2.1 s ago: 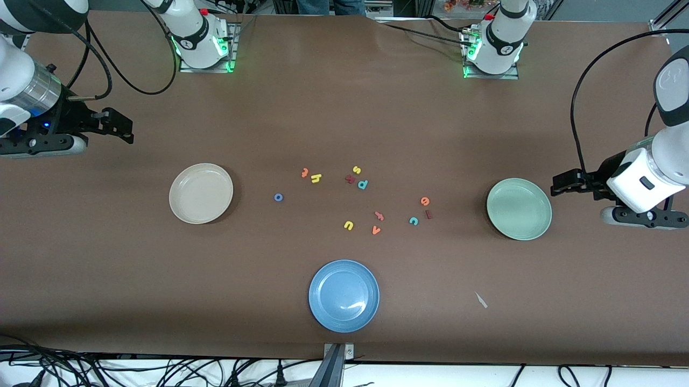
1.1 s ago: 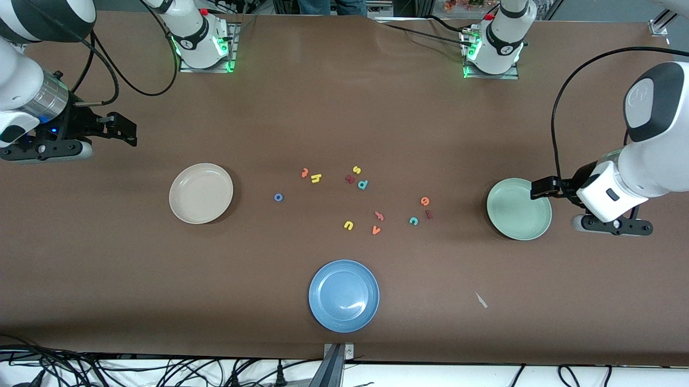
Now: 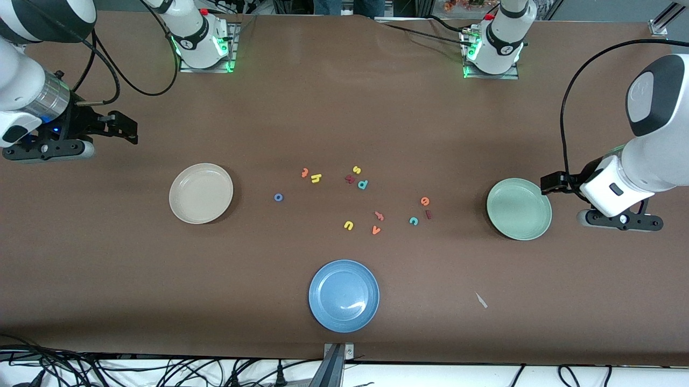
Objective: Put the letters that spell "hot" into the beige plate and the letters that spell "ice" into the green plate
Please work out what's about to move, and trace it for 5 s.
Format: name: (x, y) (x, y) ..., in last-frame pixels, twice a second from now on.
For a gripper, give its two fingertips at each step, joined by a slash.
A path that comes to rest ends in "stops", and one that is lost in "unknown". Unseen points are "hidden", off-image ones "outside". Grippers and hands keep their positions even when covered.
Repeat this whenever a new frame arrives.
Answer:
robot's left gripper: (544, 190)/(585, 194) (542, 190)/(583, 194) (542, 189)/(583, 193) (542, 189)/(583, 193) (542, 189)/(583, 193) (541, 189)/(582, 193) (541, 189)/(582, 193) (541, 189)/(582, 193) (541, 189)/(582, 193) (541, 189)/(582, 193) (516, 189)/(556, 192)

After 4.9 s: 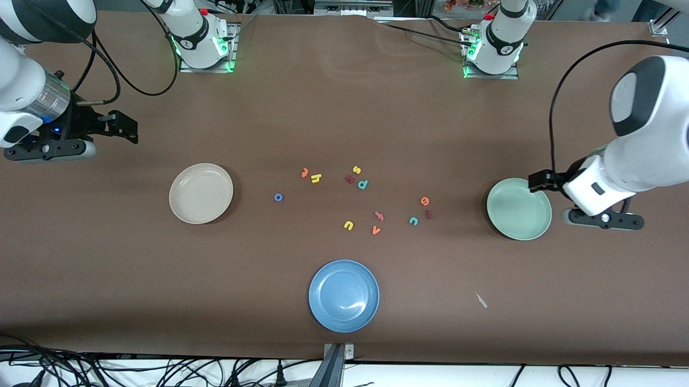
orange letter e: (424, 201) (424, 201) (424, 201) hidden hidden (418, 192) (416, 187) stops
robot's left gripper: (532, 188)/(572, 192) (470, 200)/(505, 199) (432, 211)/(462, 205) (416, 205)/(439, 200) (417, 207)/(434, 202) (420, 206)/(426, 204) (427, 203)/(429, 203) (426, 206)/(428, 206) (426, 211)/(429, 210) stops
robot's right gripper: (95, 144)/(135, 140) (96, 145)/(136, 141) (96, 146)/(136, 142) (104, 148)/(144, 144) (150, 162)/(188, 160) (178, 183)/(213, 183) (219, 188)/(249, 191) (247, 184)/(275, 189) (257, 186)/(284, 191) (266, 191)/(291, 196) (269, 194)/(291, 198)

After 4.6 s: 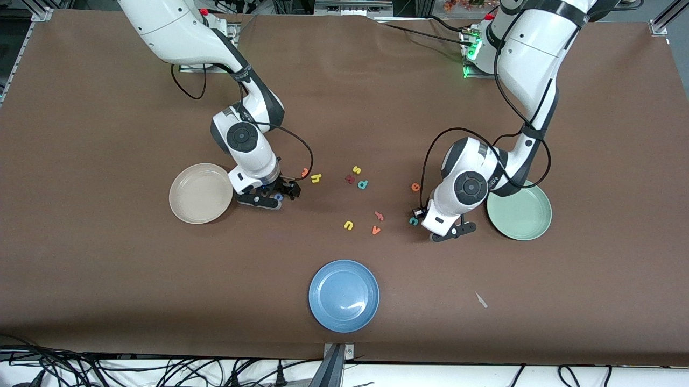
blue letter o: (278, 197) (278, 197) (278, 197) (278, 197) (245, 199) (203, 201) stops
robot's left gripper: (424, 214)/(429, 212) (426, 215)/(428, 214) (475, 205)/(477, 205) (538, 203)/(540, 203) (539, 210)/(543, 211) (511, 215)/(538, 218) (440, 211)/(470, 206) (401, 225)/(427, 216) (402, 225)/(420, 218) (402, 228)/(418, 222) (408, 228)/(414, 225)
robot's right gripper: (266, 192)/(292, 197) (269, 194)/(291, 199) (271, 195)/(289, 199) (276, 197)/(284, 199) (262, 201)/(270, 203) (198, 199)/(207, 199) (186, 195)/(198, 194) (199, 191)/(218, 192) (257, 173)/(275, 177) (292, 159)/(309, 165) (294, 162)/(310, 168)

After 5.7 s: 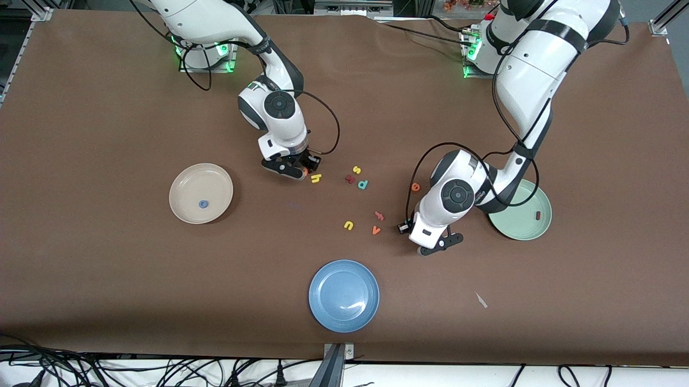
orange letter t: (305, 172) (305, 172) (305, 172) hidden hidden hidden hidden (225, 188) stops
robot's left gripper: (408, 229)/(414, 227) (408, 229)/(414, 227) (407, 226)/(417, 223) (404, 222)/(410, 220) (419, 221)/(425, 219) (504, 212)/(511, 212) (527, 211)/(533, 212) (513, 209)/(539, 213) (464, 190)/(496, 190) (421, 188)/(447, 183) (407, 190)/(430, 183)
robot's right gripper: (295, 166)/(310, 170) (297, 168)/(308, 172) (300, 170)/(305, 172) (266, 179)/(272, 180) (209, 183)/(216, 184) (198, 181)/(219, 181) (244, 173)/(264, 178) (290, 170)/(308, 178) (302, 168)/(321, 177) (304, 169)/(322, 177) (308, 173)/(326, 182)

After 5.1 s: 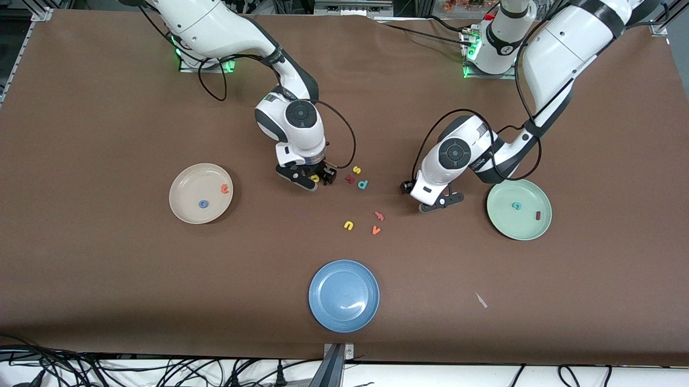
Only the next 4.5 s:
yellow letter h: (315, 178) (315, 178) (310, 182) (294, 187) (246, 191) (197, 195) (187, 195) stops
robot's left gripper: (408, 190)/(430, 184) (411, 190)/(424, 186) (414, 189)/(421, 187) (436, 194)/(443, 192) (502, 185)/(511, 184) (530, 199)/(538, 200) (523, 201)/(535, 202) (532, 202)/(565, 205) (536, 200)/(575, 203) (546, 208)/(588, 211)
robot's right gripper: (308, 173)/(326, 182) (310, 176)/(322, 182) (312, 177)/(320, 181) (292, 186)/(300, 190) (241, 186)/(250, 189) (181, 189)/(193, 190) (171, 187)/(201, 190) (139, 175)/(174, 178) (89, 143)/(129, 146) (97, 138)/(138, 139)

